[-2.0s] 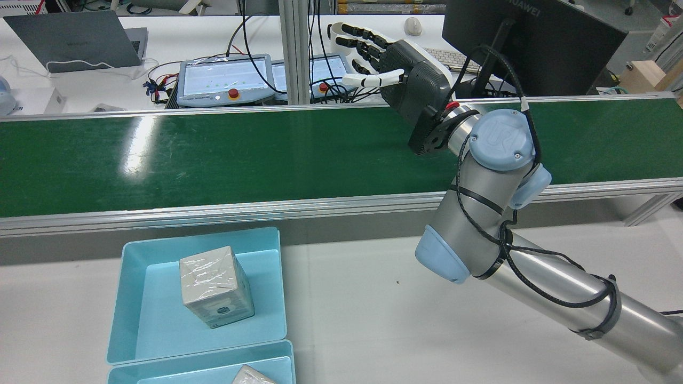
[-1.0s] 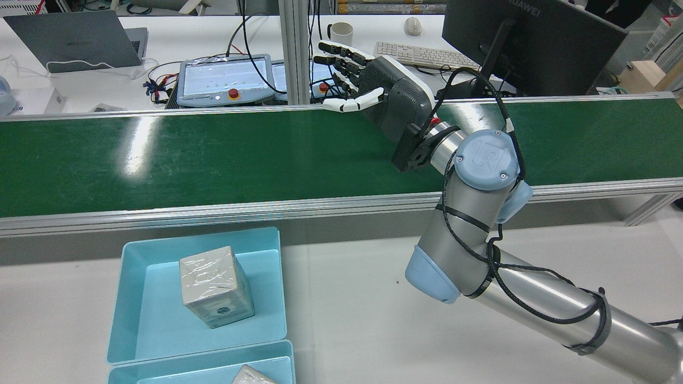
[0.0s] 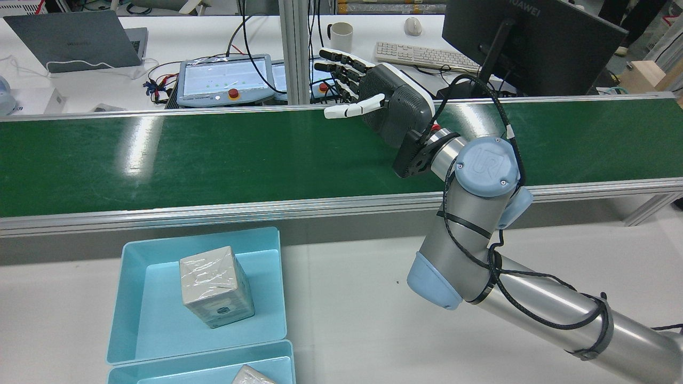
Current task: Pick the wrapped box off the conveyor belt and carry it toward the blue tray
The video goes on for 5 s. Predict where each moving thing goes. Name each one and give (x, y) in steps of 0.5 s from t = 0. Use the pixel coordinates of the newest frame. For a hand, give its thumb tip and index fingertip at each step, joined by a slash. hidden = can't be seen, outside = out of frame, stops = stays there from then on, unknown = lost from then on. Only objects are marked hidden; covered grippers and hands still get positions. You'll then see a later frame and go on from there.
wrapped white box with mug picture: hidden hidden hidden hidden hidden (3, 156) (6, 156) (12, 151) (20, 144) (24, 142) (36, 140)
five-fingered robot hand: (324, 112)/(319, 52) (326, 113)/(319, 54) (326, 111)/(320, 53) (327, 109)/(321, 51) (338, 99)/(324, 60) (345, 91)/(327, 67) (343, 97)/(327, 60) (344, 109)/(333, 52) (349, 112)/(349, 62) (351, 113)/(351, 62) (353, 119)/(349, 66)

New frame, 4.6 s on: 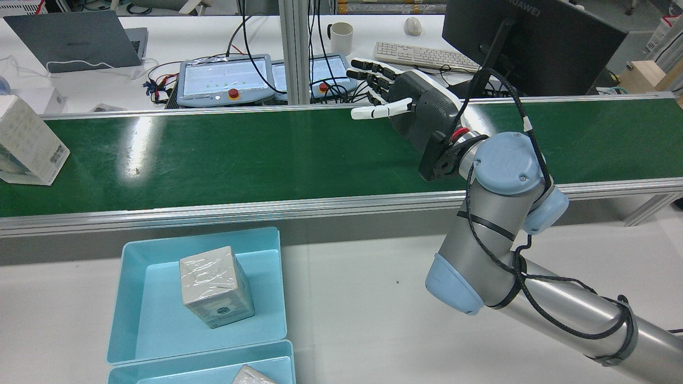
wrapped white box with mug picture: (25, 142) (40, 140) (57, 138) (76, 137) (85, 137) (104, 136) (126, 134) (148, 133) (161, 133) (178, 132) (196, 131)
five-fingered robot hand: (351, 113)/(351, 62) (354, 120)/(348, 68) (357, 122)/(348, 68) (360, 114)/(351, 59) (359, 111)/(350, 57) (358, 111)/(350, 57) (357, 111)/(349, 57) (356, 110)/(349, 56) (356, 110)/(348, 53) (358, 119)/(347, 63) (358, 129)/(346, 76)

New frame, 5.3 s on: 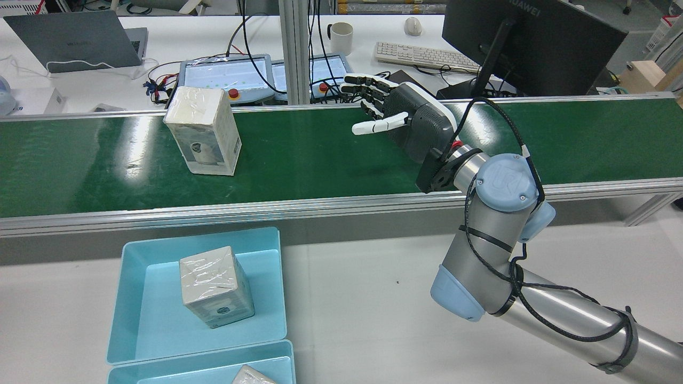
wrapped white box with mug picture: (204, 131) (220, 130) (232, 130) (251, 130) (268, 129) (287, 128) (299, 128) (313, 127) (323, 126) (322, 127) (313, 133)
five-fingered robot hand: (352, 129)/(345, 78) (351, 131)/(344, 80) (354, 133)/(350, 85) (352, 130)/(349, 82) (349, 130)/(345, 79) (346, 141)/(342, 86) (347, 146)/(338, 88) (340, 145)/(332, 92) (325, 147)/(325, 92) (314, 147)/(320, 93) (309, 154)/(311, 94)

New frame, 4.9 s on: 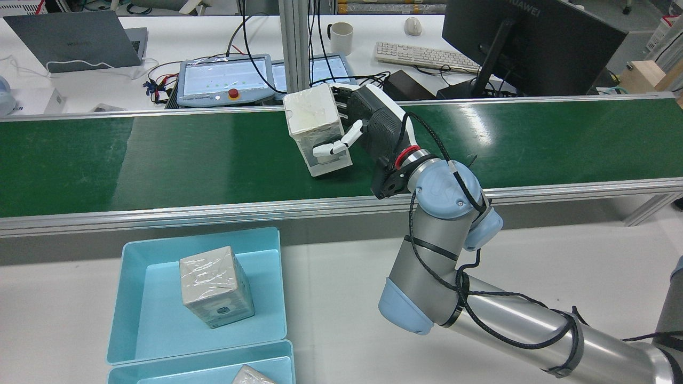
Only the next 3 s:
wrapped white box with mug picture: (318, 130) (287, 148) (258, 217) (233, 262) (201, 267) (224, 283) (248, 300)
wrapped grey-white box: (217, 286) (217, 286) (217, 286) (217, 286) (198, 288) (194, 287) (191, 285)
five-fingered robot hand: (314, 151)/(316, 94) (284, 168)/(283, 98) (253, 240)/(252, 164) (232, 297)/(228, 210) (211, 303)/(205, 216) (217, 280)/(207, 176) (223, 256)/(209, 134)

